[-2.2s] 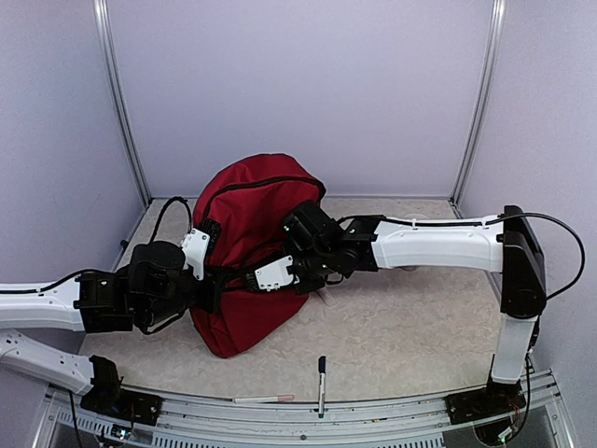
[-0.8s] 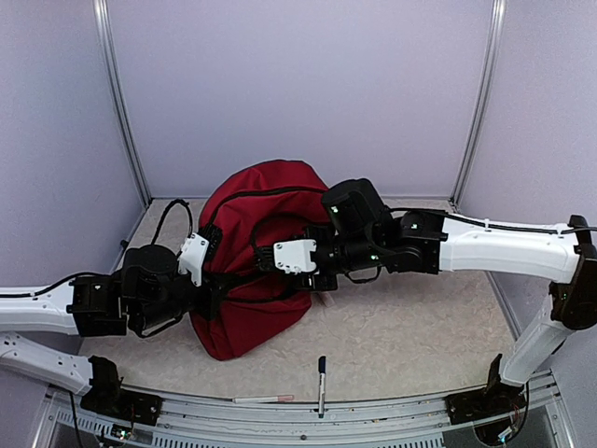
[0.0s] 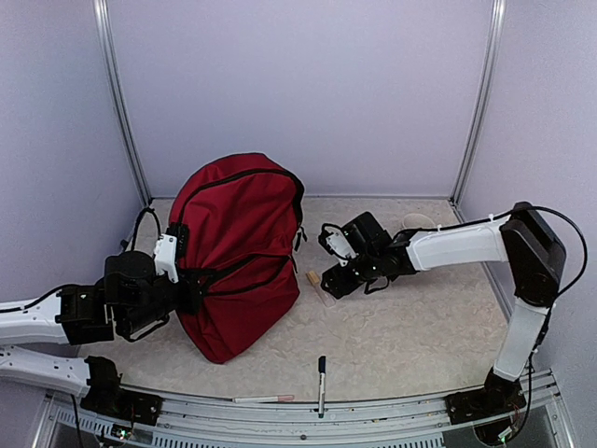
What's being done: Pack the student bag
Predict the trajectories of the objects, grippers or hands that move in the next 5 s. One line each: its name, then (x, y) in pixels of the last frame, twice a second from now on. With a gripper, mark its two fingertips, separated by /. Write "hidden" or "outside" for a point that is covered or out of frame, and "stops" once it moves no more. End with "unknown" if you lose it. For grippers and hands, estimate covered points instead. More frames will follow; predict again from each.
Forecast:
highlighter with pale orange cap: (321, 288) (321, 288) (326, 288) (300, 276) (266, 271) (246, 277) hidden hidden hidden hidden hidden
robot's right gripper: (321, 287)/(342, 274) (312, 289)/(328, 279) (321, 289)/(326, 286) (331, 260)/(336, 257) (251, 272)/(251, 265) (248, 283)/(247, 276) (256, 283)/(252, 276) (262, 290)/(253, 270) (258, 269)/(254, 245) (294, 290)/(311, 278) (314, 375)/(333, 362)

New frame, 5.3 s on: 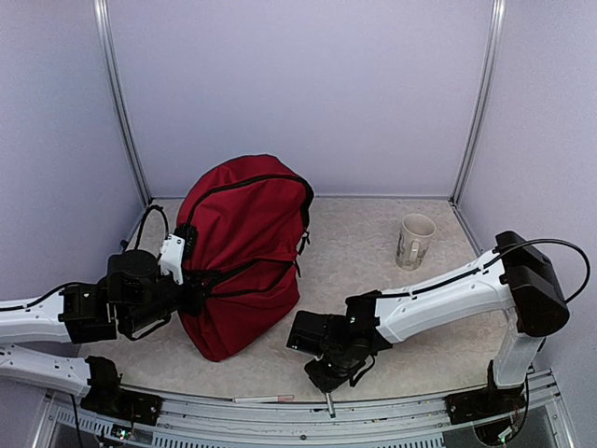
white marker with blue cap: (326, 386) (338, 360) (345, 344) (339, 335) (284, 277) (262, 274) hidden hidden hidden hidden hidden
white pen with pink cap: (263, 399) (263, 399) (263, 399) (263, 399) (263, 399) (263, 399) (263, 399) (263, 399) (263, 399) (263, 399) (279, 390)
robot's right gripper: (321, 383)/(329, 378) (332, 340)/(342, 334) (345, 346)/(347, 344) (341, 338)/(341, 338) (274, 274)/(274, 274) (252, 276)/(252, 276) (273, 284)/(269, 267) (260, 281)/(260, 254) (258, 414)/(255, 385) (260, 405)/(259, 398) (290, 380)/(290, 379)

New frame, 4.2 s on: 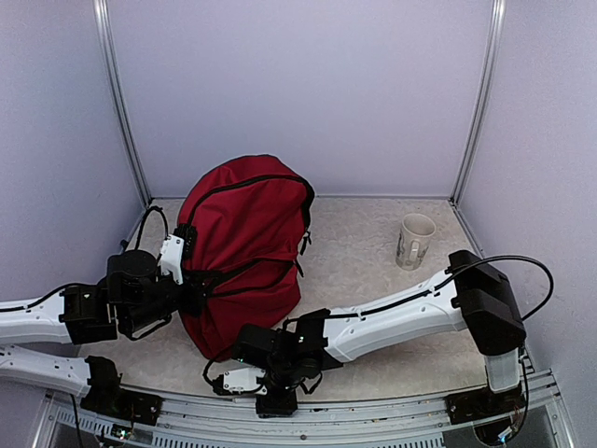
white pen with pink cap: (263, 399) (263, 399) (292, 382) (317, 368) (310, 356) (282, 318) (259, 268) (265, 272) hidden (259, 282) hidden
robot's right gripper: (262, 418)/(261, 396) (263, 397)/(263, 395) (313, 372)/(313, 369) (317, 368)/(317, 368) (318, 365)/(318, 365) (280, 321)/(280, 320) (248, 264)/(248, 264) (268, 270)/(268, 270) (278, 273)/(277, 260) (279, 252)/(282, 224) (308, 226)/(316, 197)

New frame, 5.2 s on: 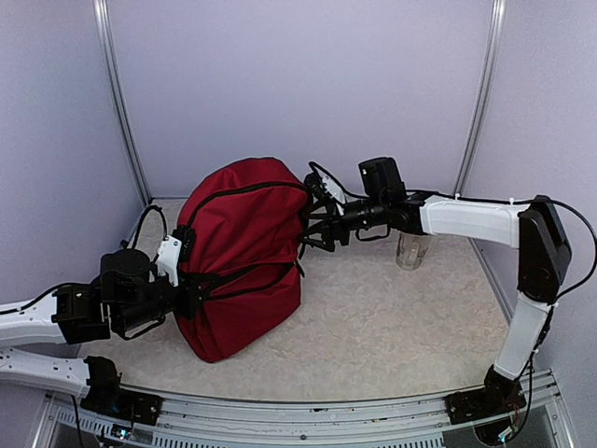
red backpack: (243, 256) (243, 257) (243, 258) (239, 258) (236, 258) (231, 258) (227, 258) (226, 258) (231, 258) (259, 253) (275, 253)
robot's left gripper: (211, 274)/(217, 277) (211, 275)/(218, 278) (206, 271)/(218, 277) (181, 237)/(215, 243) (195, 237)/(214, 242) (288, 320)/(303, 330) (265, 291)/(285, 299) (263, 302)/(267, 304) (245, 295)/(246, 296) (205, 295)/(206, 296) (200, 291)/(200, 291)
robot's right gripper: (298, 239)/(305, 216) (290, 241)/(293, 230) (307, 251)/(307, 251) (308, 261)/(308, 261) (306, 251)/(306, 251) (298, 254)/(298, 254) (291, 263)/(291, 263) (288, 266)/(288, 266) (298, 262)/(298, 262) (338, 245)/(338, 245) (352, 248)/(352, 248)

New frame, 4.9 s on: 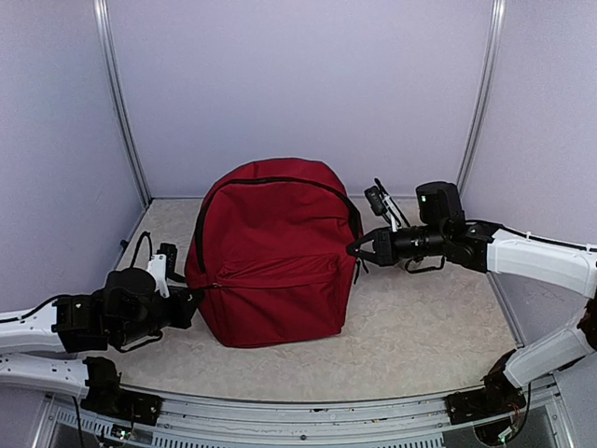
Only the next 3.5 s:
red backpack: (274, 253) (283, 254) (282, 251) (263, 260) (229, 279) (217, 283) (219, 280) (211, 288)
robot's left gripper: (200, 293)/(201, 293) (194, 286)/(224, 295) (193, 270)/(226, 275) (214, 292)/(216, 292) (189, 307)/(190, 307) (145, 287)/(175, 269) (143, 266)/(177, 253) (119, 245)/(153, 230)
robot's right gripper: (351, 247)/(351, 247) (359, 247)/(359, 247) (359, 249)/(359, 249) (325, 226)/(325, 226) (247, 233)/(247, 233) (234, 230)/(248, 224) (284, 182)/(309, 171) (443, 166)/(473, 172)

